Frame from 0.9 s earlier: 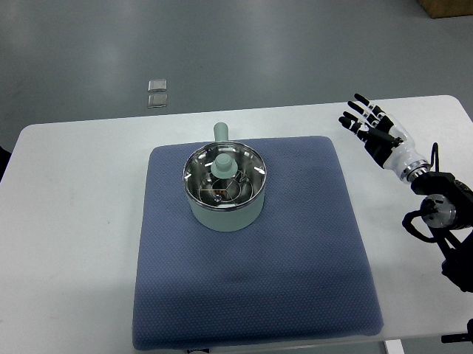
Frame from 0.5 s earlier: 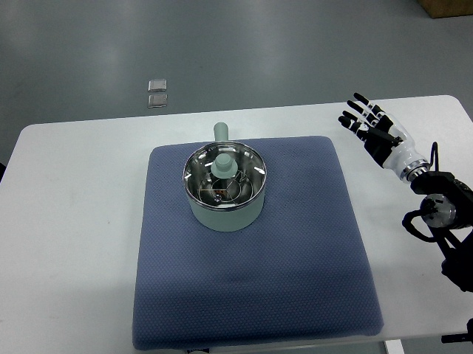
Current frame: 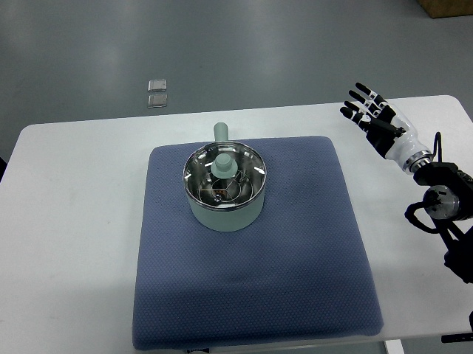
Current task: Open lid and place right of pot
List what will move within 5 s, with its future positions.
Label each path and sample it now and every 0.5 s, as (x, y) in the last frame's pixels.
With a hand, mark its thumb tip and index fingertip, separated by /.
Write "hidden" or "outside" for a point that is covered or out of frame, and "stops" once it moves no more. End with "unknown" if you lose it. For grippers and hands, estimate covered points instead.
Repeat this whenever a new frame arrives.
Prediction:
black and white robot hand: (347, 115)/(341, 109) (350, 111)/(344, 105) (339, 100)/(337, 87) (329, 88)/(330, 69) (280, 102)/(245, 39) (240, 141)/(183, 104) (237, 152)/(190, 128) (233, 164)/(197, 152) (230, 167)/(202, 161) (229, 163)/(207, 159) (231, 163)/(208, 158)

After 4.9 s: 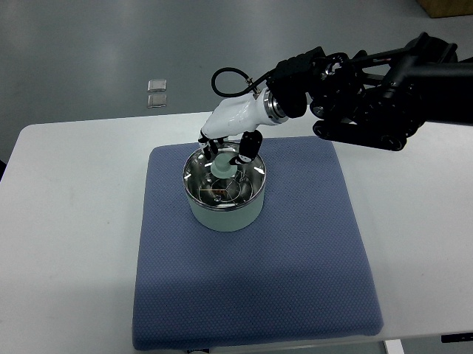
glass lid with green knob: (225, 175) (225, 175) (225, 175) (225, 175) (225, 173) (233, 155) (252, 143) (300, 159) (309, 192) stops
black and white robot hand: (231, 162)/(208, 158) (231, 164)/(208, 161) (232, 169)/(209, 164) (230, 167)/(211, 164) (230, 166)/(212, 164) (240, 148)/(221, 146) (259, 135)/(240, 133) (306, 150)/(291, 147) (313, 178)/(307, 180) (327, 136)/(302, 111) (337, 104)/(325, 79)

